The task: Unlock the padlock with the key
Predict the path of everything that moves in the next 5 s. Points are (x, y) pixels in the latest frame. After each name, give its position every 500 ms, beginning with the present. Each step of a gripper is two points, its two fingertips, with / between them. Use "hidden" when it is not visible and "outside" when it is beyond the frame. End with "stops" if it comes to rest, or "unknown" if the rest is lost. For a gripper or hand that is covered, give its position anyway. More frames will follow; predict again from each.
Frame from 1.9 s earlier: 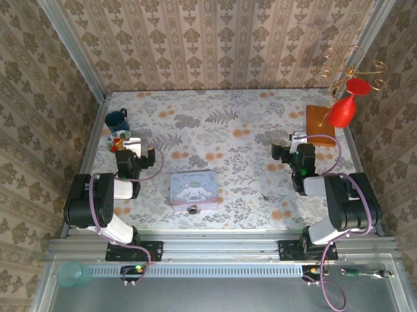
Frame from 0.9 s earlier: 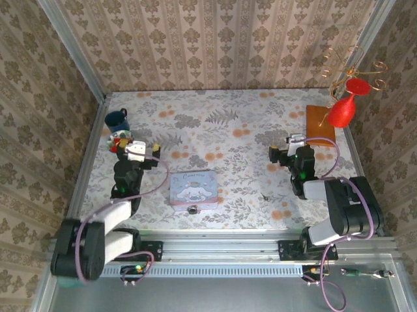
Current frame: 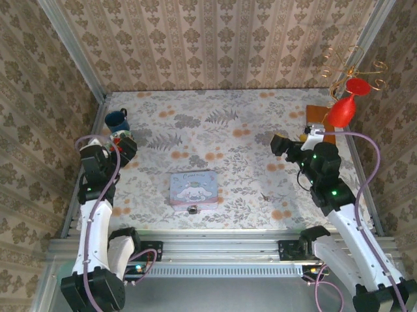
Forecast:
blue and pink tin box: (194, 190) (194, 190) (194, 190) (194, 190) (194, 190) (194, 190) (195, 191) (203, 196) (207, 198) stops
small metal padlock: (192, 209) (192, 209) (192, 209) (192, 209) (192, 209) (192, 209) (193, 210) (199, 214) stops
small silver key: (265, 197) (265, 197) (265, 197) (265, 197) (265, 197) hidden hidden hidden (239, 172) (231, 168) (228, 168)
robot's left gripper: (115, 157)/(130, 142) (152, 164)/(171, 158) (165, 176)/(186, 176) (165, 175)/(186, 177) (166, 173)/(187, 175) (167, 172)/(187, 175) (169, 174)/(189, 177) (195, 178)/(212, 190) (207, 165)/(221, 183) (219, 166)/(227, 182) (226, 166)/(231, 176)
robot's right gripper: (276, 135)/(299, 136) (273, 164)/(292, 173) (271, 189)/(286, 199) (267, 196)/(278, 202) (265, 198)/(272, 201) (264, 197)/(267, 199) (261, 186)/(261, 186) (254, 180)/(254, 180) (243, 170)/(243, 170) (232, 166)/(232, 167) (228, 165)/(228, 166)

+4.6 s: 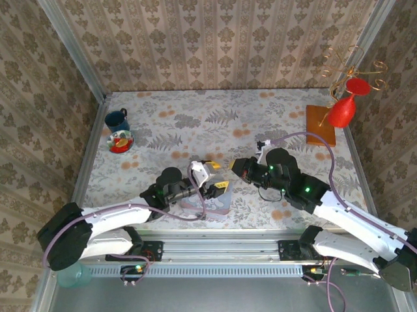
small silver key: (229, 168) (227, 168) (228, 168) (229, 169) (229, 169) (229, 170) (228, 171) (228, 175) (229, 182) (230, 189) (230, 191)
robot's left gripper: (221, 167)/(228, 181) (227, 167)/(231, 175) (228, 171)/(230, 176) (228, 173)/(231, 178) (229, 174)/(230, 176) (226, 173)/(226, 174) (225, 172)/(225, 172) (224, 174)/(224, 174) (224, 184)/(224, 184) (226, 189)/(226, 189) (226, 191)/(226, 192)
robot's right gripper: (230, 166)/(230, 166) (228, 167)/(228, 167) (231, 166)/(231, 166) (231, 167)/(231, 167) (231, 167)/(231, 168) (234, 167)/(234, 167) (235, 165)/(244, 168) (235, 190)/(244, 180) (230, 193)/(235, 184) (230, 193)/(233, 187) (231, 193)/(233, 190)

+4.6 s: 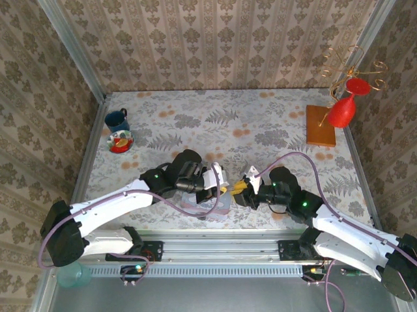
blue and pink tin box: (207, 198) (207, 198) (207, 198) (207, 198) (207, 198) (207, 198) (207, 198) (207, 198) (208, 196) (213, 178) (217, 163)
small silver key: (230, 190) (230, 192) (230, 191) (230, 188) (228, 181) (228, 179) (234, 174) (239, 176) (243, 173) (245, 169) (248, 169)
robot's left gripper: (226, 189)/(226, 190) (226, 192)/(226, 192) (226, 192)/(226, 192) (222, 178)/(224, 186) (220, 177)/(222, 185) (223, 178)/(224, 186) (200, 163)/(210, 173) (179, 199)/(195, 207) (190, 214)/(208, 220) (203, 200)/(221, 202) (209, 174)/(227, 175)
robot's right gripper: (230, 193)/(233, 188) (231, 193)/(233, 190) (231, 194)/(231, 194) (231, 191)/(232, 191) (231, 181)/(231, 181) (228, 183)/(229, 183) (238, 177)/(238, 177) (242, 180)/(242, 180) (245, 178)/(245, 177) (247, 174)/(247, 174) (252, 174)/(252, 174)

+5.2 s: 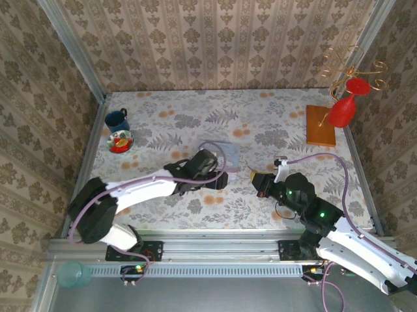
blue and pink tin box: (218, 160) (218, 160) (218, 159) (219, 158) (221, 158) (224, 157) (226, 157) stops
small silver key: (250, 169) (247, 169) (247, 169) (248, 170) (246, 173) (244, 177) (242, 181) (241, 180) stops
robot's left gripper: (207, 175)/(224, 178) (208, 177)/(221, 180) (212, 178)/(223, 179) (216, 176)/(222, 177) (219, 177)/(222, 177) (227, 175)/(228, 174) (230, 172)/(231, 172) stops
robot's right gripper: (252, 174)/(252, 174) (250, 175)/(250, 175) (249, 174)/(249, 174) (250, 175)/(250, 175) (251, 183)/(251, 184) (240, 191)/(240, 191) (243, 187)/(243, 187) (243, 184)/(243, 184) stops

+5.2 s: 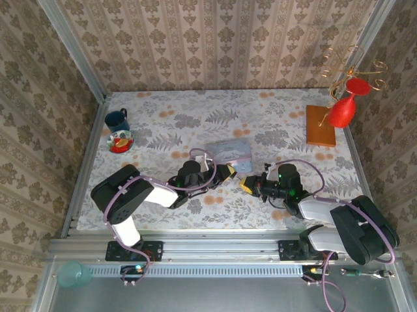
blue and pink tin box: (229, 157) (228, 157) (228, 156) (228, 155) (229, 155) (232, 155) (234, 154) (236, 154) (239, 154) (238, 156) (238, 158)
small metal padlock: (233, 174) (233, 174) (233, 173) (233, 173) (234, 172) (235, 171) (236, 170) (238, 169) (239, 168) (240, 173) (240, 175)

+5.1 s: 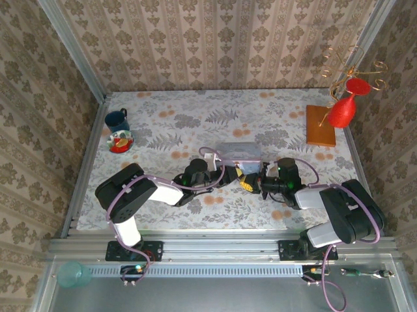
blue and pink tin box: (238, 159) (236, 159) (233, 162) (231, 164) stops
small metal padlock: (240, 175) (238, 179) (233, 183) (228, 187) stops
small silver key: (241, 179) (241, 179) (240, 177) (241, 182) (236, 185) (231, 186) (231, 186) (233, 184) (233, 183) (233, 185) (233, 187)
robot's left gripper: (240, 173)/(241, 173) (237, 177)/(238, 176) (232, 179)/(233, 178) (221, 186)/(228, 185) (215, 182)/(224, 187) (224, 185)/(229, 190) (228, 185)/(230, 187) (228, 182)/(228, 182) (226, 181)/(226, 181) (228, 189)/(228, 189) (229, 190)/(229, 191)

